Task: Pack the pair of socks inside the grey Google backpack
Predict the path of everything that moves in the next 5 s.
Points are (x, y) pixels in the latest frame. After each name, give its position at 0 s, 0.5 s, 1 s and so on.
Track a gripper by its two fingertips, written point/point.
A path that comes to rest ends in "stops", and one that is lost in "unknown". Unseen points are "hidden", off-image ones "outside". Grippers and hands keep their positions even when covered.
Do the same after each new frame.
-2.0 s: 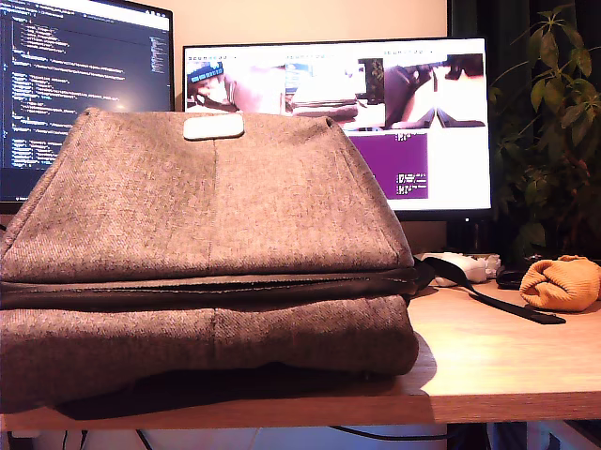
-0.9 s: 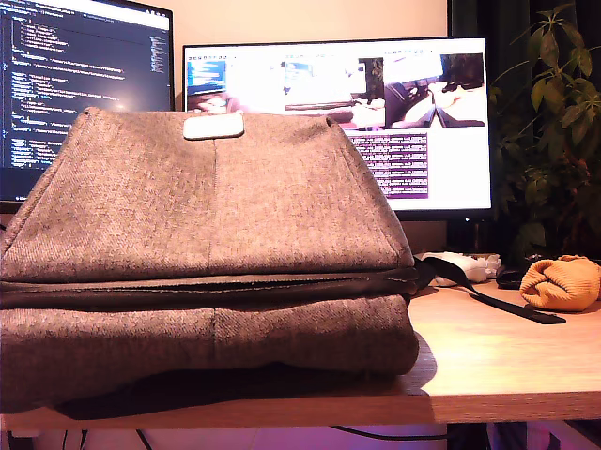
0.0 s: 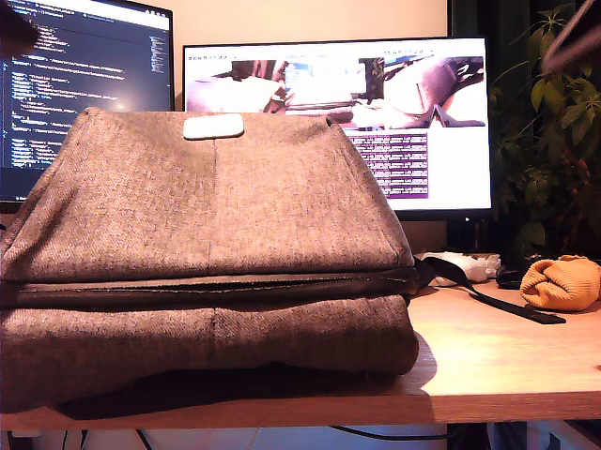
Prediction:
grey backpack: (205, 262) (205, 266) (208, 267) (218, 260) (232, 266) (234, 270) (235, 271) (235, 271) (257, 263) (292, 236) (300, 223)
left gripper: (8, 58)/(38, 39) (55, 115)/(103, 104) (100, 153)/(156, 148) (127, 120)/(158, 119) outside (115, 146)/(177, 106) (96, 172)/(177, 143) (93, 194)/(176, 181) (169, 186)/(193, 181) (175, 89)/(194, 91) (180, 61)/(198, 64)
right gripper: (544, 66)/(548, 72) (522, 76)/(527, 83) (497, 82)/(504, 91) (451, 76)/(463, 89) (377, 83)/(398, 103) (377, 89)/(401, 105) (377, 92)/(402, 106) (377, 92)/(402, 106) (378, 92)/(404, 106) (351, 91)/(364, 107) (308, 91)/(305, 120)

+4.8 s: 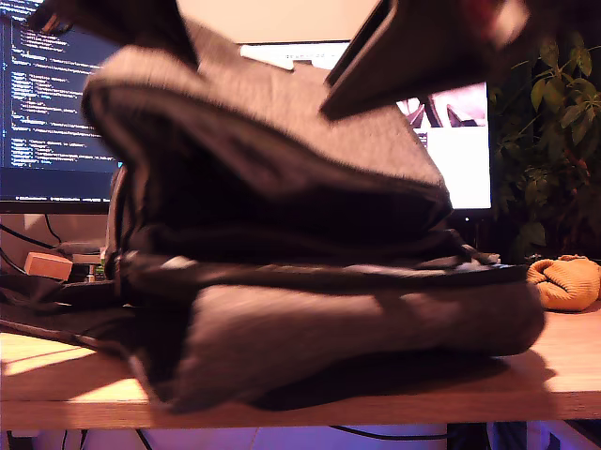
grey backpack: (300, 226) (302, 219) (288, 217) (273, 219) (267, 211) (262, 199) (255, 200) (249, 202) (243, 203) (239, 208) (235, 212)
left gripper: (180, 66)/(199, 69) (180, 54)/(196, 56) (148, 35)/(186, 37) outside outside outside outside outside (196, 49)/(205, 55) (188, 61)/(197, 60) (180, 72)/(189, 66)
right gripper: (325, 83)/(323, 114) (283, 103)/(277, 129) (264, 107)/(258, 133) (262, 105)/(257, 130) (254, 65)/(252, 86) (243, 11)/(245, 27) (239, 10)/(242, 25) (234, 10)/(239, 24) (230, 9)/(237, 22) outside outside

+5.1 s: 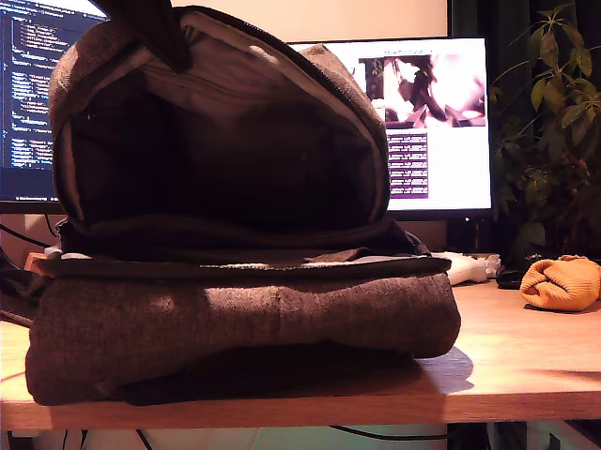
rolled orange socks: (563, 283) (563, 283) (563, 283) (563, 283) (563, 283) (563, 283) (563, 283) (558, 282) (558, 282) (551, 265) (543, 215)
left gripper: (180, 72)/(189, 66) (180, 72)/(189, 66) (187, 67)/(196, 61) (189, 68)/(199, 62) (190, 69)/(199, 63) (190, 70)/(199, 63) (190, 70)/(199, 64) (190, 70)/(199, 64) (190, 70)/(199, 64) (193, 68)/(202, 61) (197, 64)/(206, 57)
right gripper: outside outside outside outside (535, 164)/(597, 155) (543, 190)/(599, 183) (551, 233)/(599, 229) (549, 262)/(594, 265) (555, 264)/(579, 269) (549, 246)/(564, 248) (542, 196)/(554, 196)

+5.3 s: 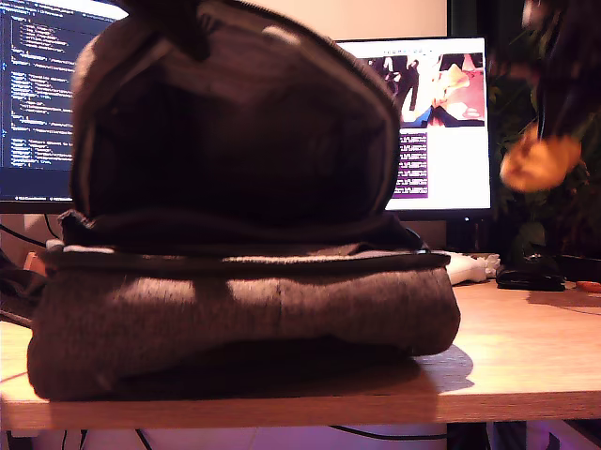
grey backpack: (241, 202) (258, 187) (275, 172) (283, 164) (285, 162) (286, 158) (286, 155) (281, 154) (276, 150) (276, 150) (270, 145)
rolled orange socks: (540, 160) (555, 97) (570, 35) (523, 8) (386, 51) (301, 96) (282, 118) (279, 127) (277, 125) (277, 125) (266, 126)
right gripper: (539, 140)/(550, 140) outside outside outside (360, 49)/(372, 59) (325, 67)/(337, 79) (287, 92)/(304, 106) (304, 91)/(324, 102) (310, 95)/(326, 100) (280, 124)/(298, 130) (264, 118)/(280, 123)

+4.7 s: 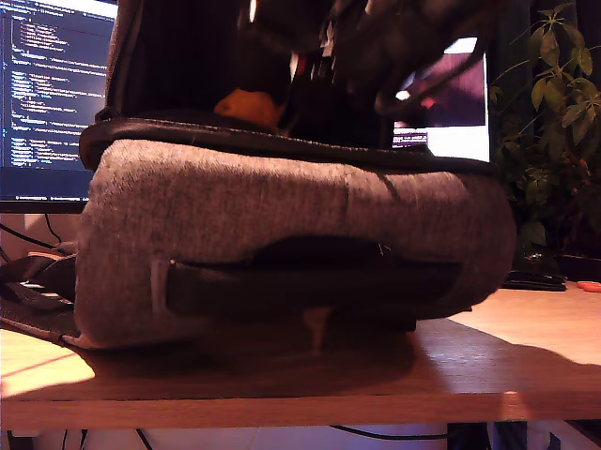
grey backpack: (276, 150) (266, 142) (267, 142) (255, 131) (246, 141) (269, 196) (269, 225) (269, 253) stops
rolled orange socks: (277, 126) (259, 126) hidden hidden hidden hidden hidden hidden hidden hidden hidden
left gripper: outside outside outside outside outside (239, 43)/(250, 35) (230, 76)/(246, 57) (221, 109)/(242, 78) (235, 89)/(251, 70) (242, 62)/(251, 57) (195, 60)/(202, 53)
right gripper: (281, 131)/(297, 137) (254, 109)/(269, 114) (246, 69)/(260, 74) (286, 65)/(294, 68) outside outside outside outside outside (425, 9)/(431, 15) (490, 20)/(496, 27)

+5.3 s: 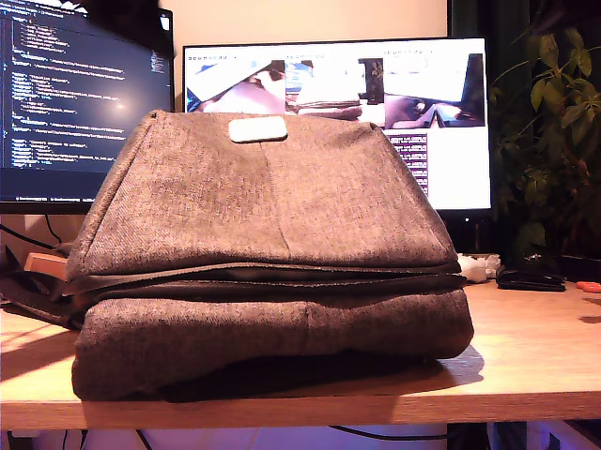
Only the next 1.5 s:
left gripper: (166, 58)/(173, 52) (75, 59)/(83, 53) outside outside
right gripper: (529, 27)/(535, 34) (539, 37)/(545, 43) outside outside

